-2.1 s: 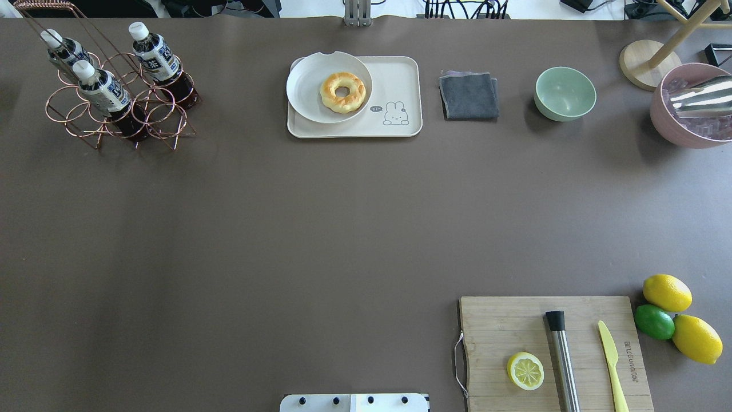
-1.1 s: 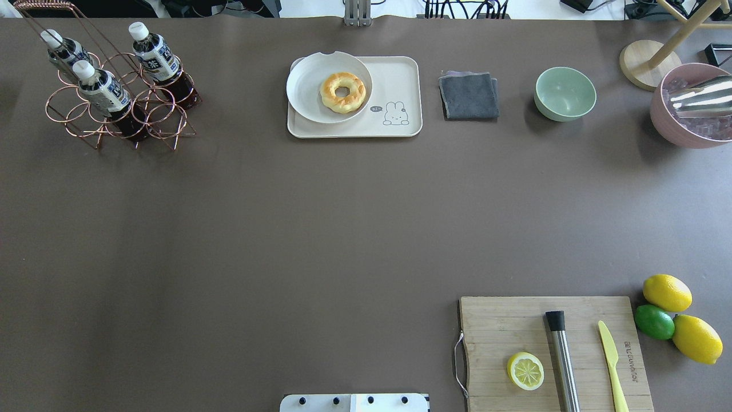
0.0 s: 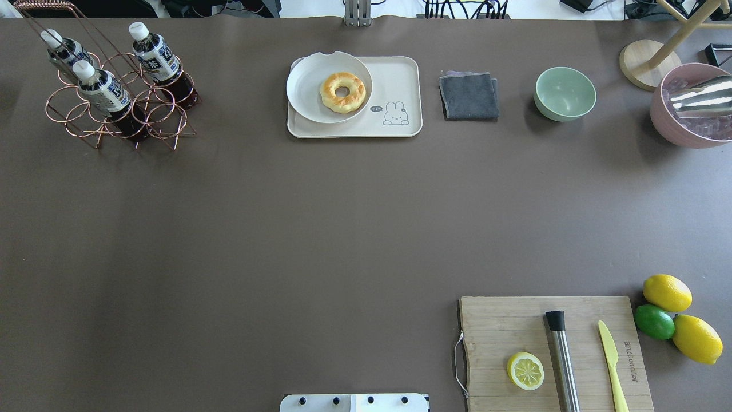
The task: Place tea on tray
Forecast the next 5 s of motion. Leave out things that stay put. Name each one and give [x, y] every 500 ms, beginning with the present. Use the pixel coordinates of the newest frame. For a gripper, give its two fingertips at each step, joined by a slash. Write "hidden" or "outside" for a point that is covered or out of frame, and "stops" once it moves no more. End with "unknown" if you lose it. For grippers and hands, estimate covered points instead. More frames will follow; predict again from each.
robot's left gripper: outside outside outside outside outside/[21, 85] [36, 82]/[79, 89] [69, 70]/[104, 75] [72, 64]/[106, 70] stops

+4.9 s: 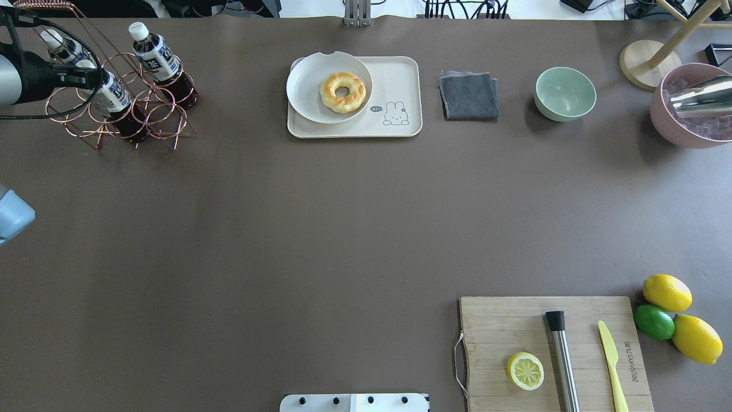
tea bottle with white cap: [112, 103] [109, 98] [89, 77] [67, 56] [80, 69] [165, 104] [258, 151] [356, 213] [355, 217] stops
robot's left gripper: [75, 68]/[103, 72] [71, 56]/[88, 58] [31, 20]/[48, 22] outside [27, 14]/[45, 20] [149, 69]/[165, 76] [300, 145]/[317, 154] [346, 189]/[363, 198] [348, 197]/[364, 205] [340, 194]/[365, 208] [323, 186]/[371, 211]

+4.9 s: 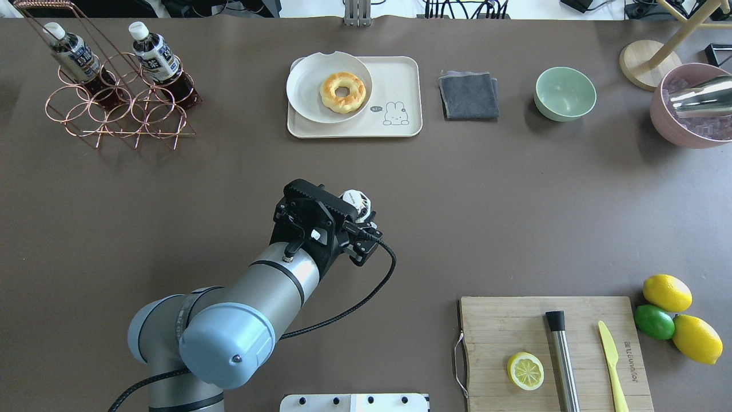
robot's left gripper: [325, 187]/[373, 212] [287, 176]/[336, 200] [148, 148]/[192, 164] outside/[2, 173] outside outside outside stops
robot's right gripper: outside outside outside [603, 130]/[644, 130] [443, 148]/[489, 150] [352, 168]/[408, 172] [320, 185]/[376, 190] [322, 198]/[376, 200] [325, 199]/[378, 201] [323, 195]/[373, 197] [325, 195]/[370, 197]

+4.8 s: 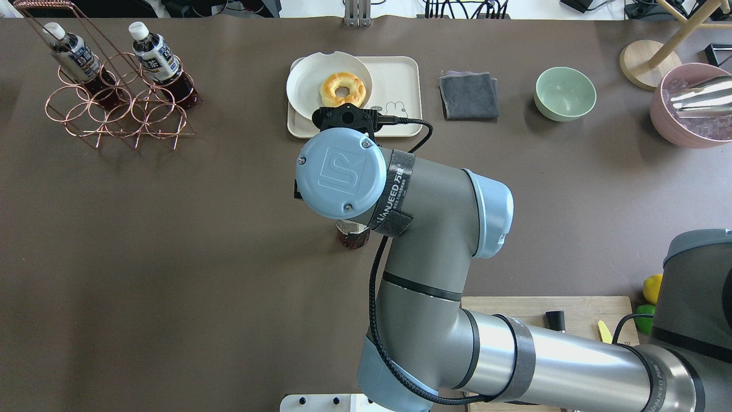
tea bottle with white cap: [353, 220] [353, 220] [353, 220] [352, 219] [351, 215] [369, 171] [389, 111] [398, 79] stops
robot's right gripper: [323, 195]/[370, 196] [328, 196]/[371, 197] [330, 193]/[371, 194] [335, 191]/[370, 192] [341, 190]/[359, 190] [354, 151]/[372, 151] [387, 77]/[405, 77] [394, 31]/[410, 32] [398, 29]/[413, 29] [395, 37]/[411, 37] [395, 40]/[410, 40]

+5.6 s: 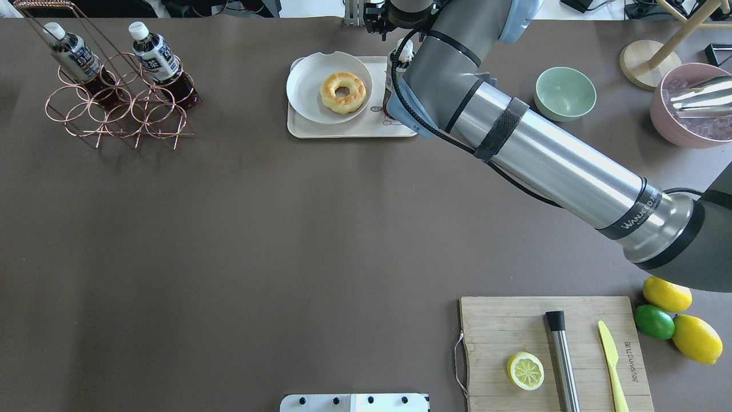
robot's right gripper: [382, 32]/[421, 33] [417, 18]/[468, 21] [527, 81]/[578, 78] [643, 162]/[695, 155] outside outside outside stops

